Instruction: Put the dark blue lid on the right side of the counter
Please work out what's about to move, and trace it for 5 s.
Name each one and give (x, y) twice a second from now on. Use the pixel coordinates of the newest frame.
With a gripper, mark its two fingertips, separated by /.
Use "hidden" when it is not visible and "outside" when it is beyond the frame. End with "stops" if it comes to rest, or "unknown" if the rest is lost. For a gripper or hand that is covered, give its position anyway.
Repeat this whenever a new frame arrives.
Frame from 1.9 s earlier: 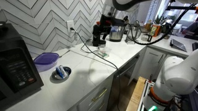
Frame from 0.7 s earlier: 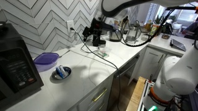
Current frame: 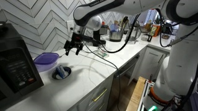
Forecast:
gripper: (76, 55)/(67, 56) (76, 55)/(65, 54) (69, 61)/(58, 59) (67, 61)/(56, 59) (65, 62)/(55, 60) (64, 61)/(53, 59) (65, 60)/(54, 57) (68, 63)/(58, 61) (69, 63)/(59, 61) (67, 62)/(56, 60) (67, 61)/(56, 60)

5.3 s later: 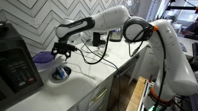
gripper: (66, 61)/(55, 60) (62, 64)/(57, 64) (62, 62)/(52, 61) (63, 59)/(52, 58) (64, 59)/(54, 58) (63, 59)/(53, 58) (62, 58)/(51, 57) (60, 57)/(49, 55) (58, 57)/(50, 56) (55, 55)/(52, 55) (52, 52)/(51, 52)

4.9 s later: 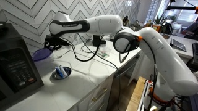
dark blue-purple plastic lid: (42, 54) (45, 55) (48, 55) (50, 56) (56, 59) (68, 60) (77, 61) (87, 62) (98, 64) (99, 63) (99, 62)
gripper: (52, 52)/(51, 52) (54, 49)/(53, 49) (59, 52)/(58, 52) (62, 55)/(62, 54) (67, 58)/(66, 58) (81, 59)/(80, 58) (86, 59)/(86, 59) (99, 62)/(98, 62) (108, 65)/(107, 64) (108, 62)/(108, 62) (108, 61)/(108, 61)

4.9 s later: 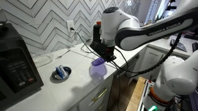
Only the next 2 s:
dark blue-purple plastic lid: (99, 62) (99, 62) (97, 62) (96, 66) (96, 69)
gripper: (108, 62)/(108, 61) (108, 61)/(108, 61) (106, 62)/(105, 61) (105, 66)/(104, 65) (111, 68)/(106, 65)

